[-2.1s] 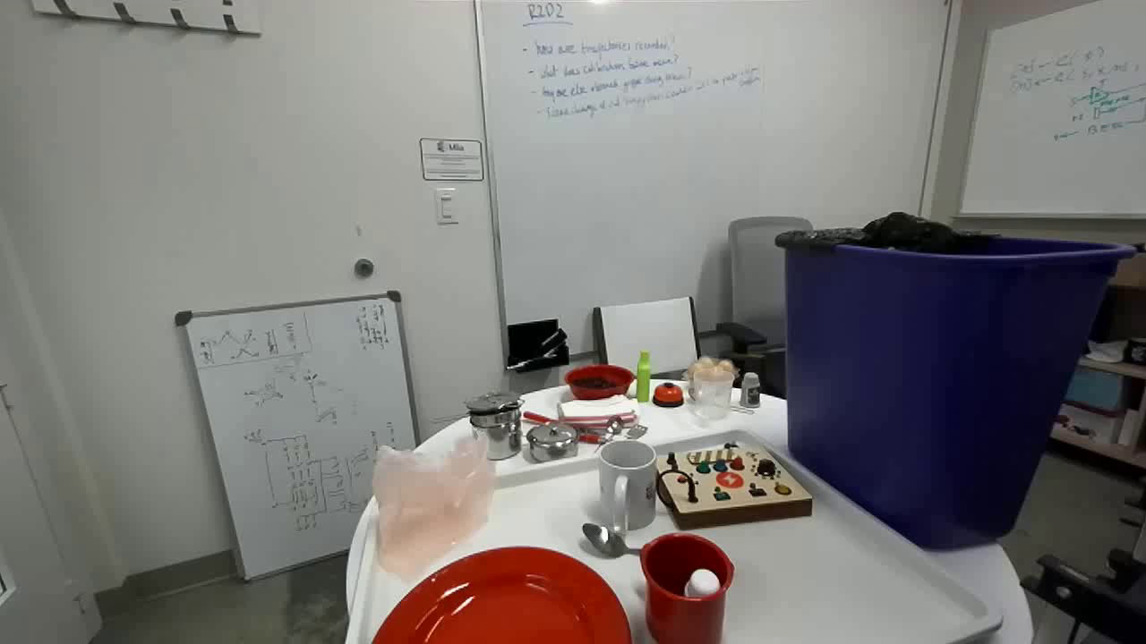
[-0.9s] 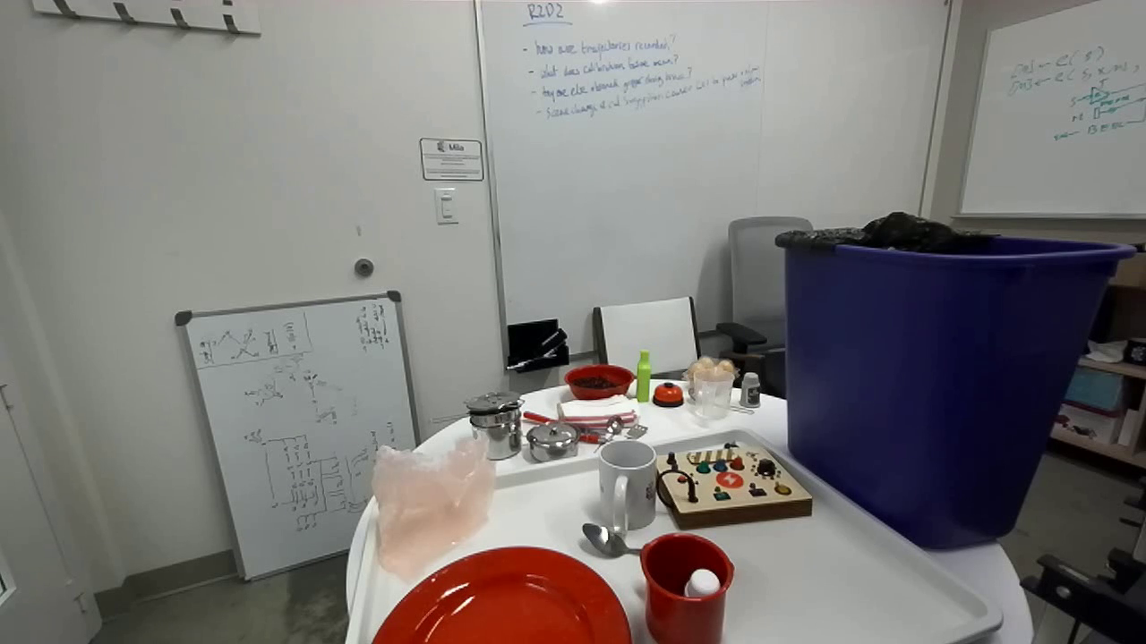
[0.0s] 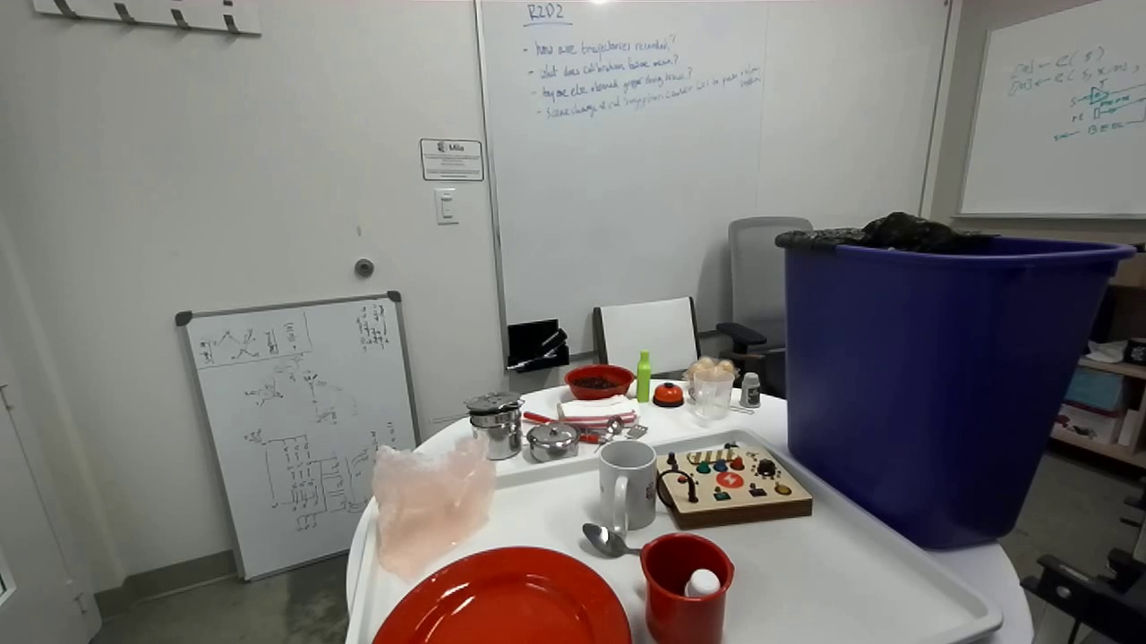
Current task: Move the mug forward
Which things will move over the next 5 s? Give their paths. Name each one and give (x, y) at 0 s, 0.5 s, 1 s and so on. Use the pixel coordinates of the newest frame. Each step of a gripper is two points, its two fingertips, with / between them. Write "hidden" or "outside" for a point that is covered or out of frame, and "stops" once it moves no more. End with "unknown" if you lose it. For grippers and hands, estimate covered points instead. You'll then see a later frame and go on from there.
gripper: outside (946, 92)/(895, 88) (955, 113)/(909, 110) (922, 127)/(891, 127) (812, 216)/(811, 230) (789, 270)/(806, 287) (760, 275)/(774, 293) (719, 330)/(717, 355) (702, 373)/(696, 401) (702, 413)/(694, 443) (700, 414)/(692, 444)

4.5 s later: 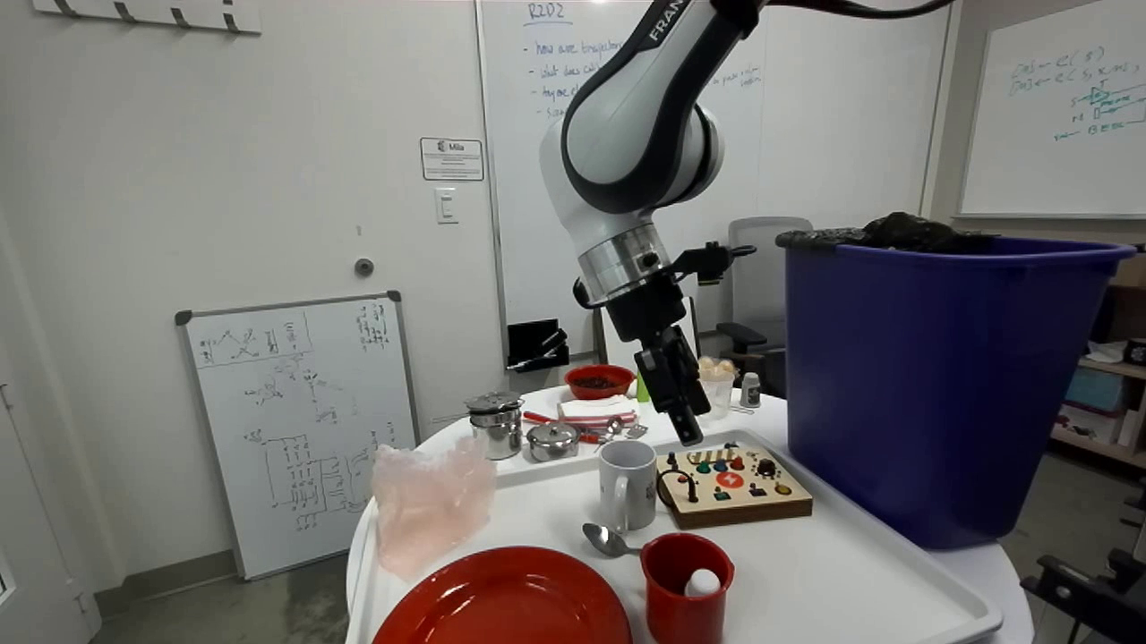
red mug: (686, 589) (686, 589) (686, 589) (686, 589) (686, 589) (686, 589) (688, 591) (686, 594) (679, 581) (682, 556) (612, 485)
small white bottle: (698, 601) (698, 601) (698, 601) (698, 601) (698, 601) (698, 601) (701, 603) (695, 605) (682, 588) (686, 560) (618, 483)
gripper: (702, 413)/(694, 443) (700, 415)/(692, 446) (707, 485)/(698, 525) (704, 514)/(683, 559) (702, 509)/(677, 554) (707, 520)/(680, 566) (713, 534)/(689, 574) (706, 566)/(699, 578) (695, 579)/(693, 584) (704, 539)/(702, 544) (641, 468)/(638, 471)

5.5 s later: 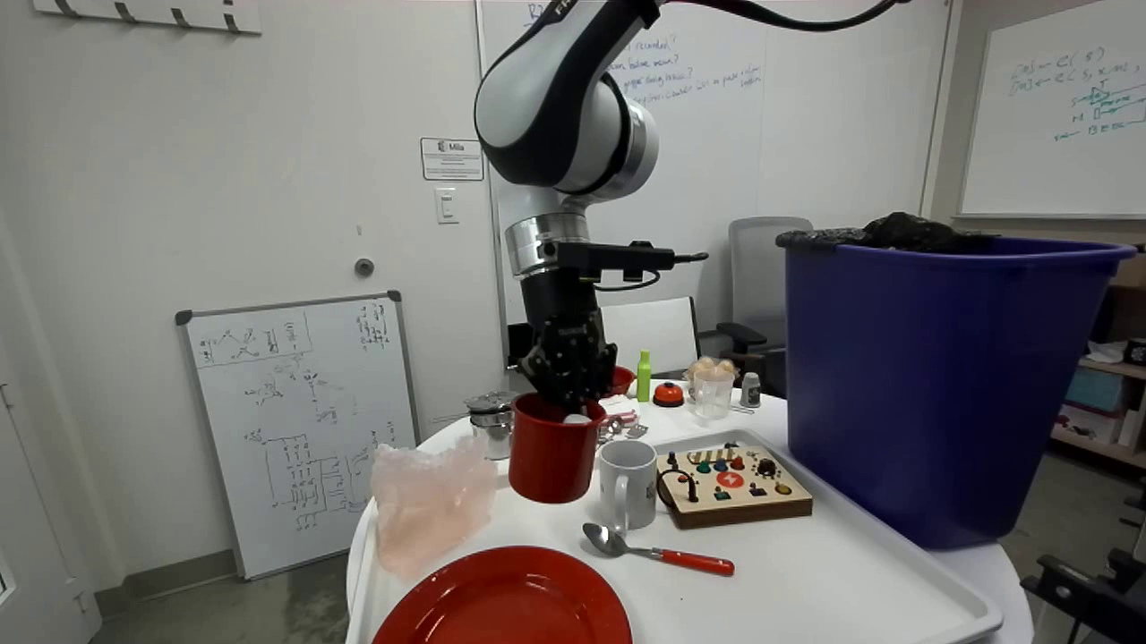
red mug: (555, 447) (513, 454) (510, 456) (509, 457) (508, 458) (524, 457) (526, 444) (538, 442) (534, 460) (529, 479) (525, 487)
small white bottle: (568, 451) (524, 459) (517, 461) (512, 463) (507, 465) (518, 462) (514, 447) (526, 444) (523, 460) (519, 478) (517, 486)
gripper: (592, 440)/(586, 443) (557, 452)/(550, 453) (525, 473)/(518, 472) (519, 460)/(513, 460) (537, 472)/(531, 470) (547, 477)/(542, 475) (535, 459)/(532, 456) (544, 455)/(542, 451) (540, 495)/(537, 492) (533, 506)/(526, 497) (502, 482)/(484, 447)

